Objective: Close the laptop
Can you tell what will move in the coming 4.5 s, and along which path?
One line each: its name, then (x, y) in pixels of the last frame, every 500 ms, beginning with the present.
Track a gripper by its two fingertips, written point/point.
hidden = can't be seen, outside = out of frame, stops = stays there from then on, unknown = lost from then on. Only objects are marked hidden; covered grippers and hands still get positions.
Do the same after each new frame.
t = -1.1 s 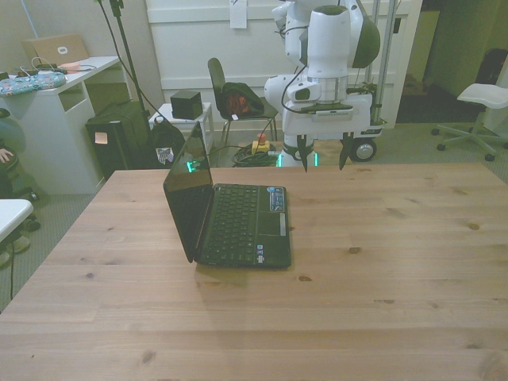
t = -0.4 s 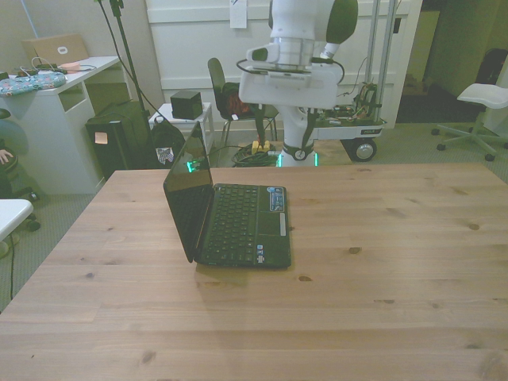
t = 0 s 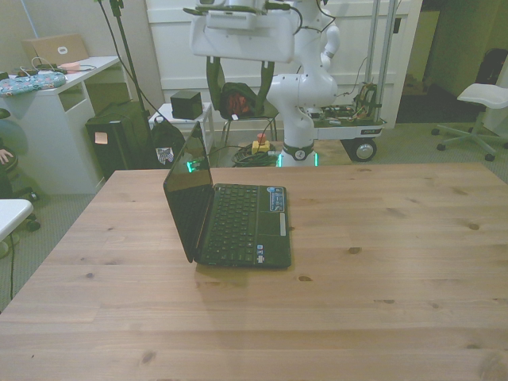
black laptop: (224, 210) (224, 210) (224, 210) (224, 210) (224, 210) (224, 210) (224, 210) (229, 212) (236, 218) (243, 223)
robot gripper: (217, 110)/(258, 112) (144, 105)/(176, 110) (121, 141)/(147, 150) (127, 150)/(150, 156) (133, 159)/(153, 163) (152, 163)/(156, 164) (161, 160)/(164, 160) (182, 168)/(185, 169) (223, 186)/(226, 186) (263, 203)/(266, 203)

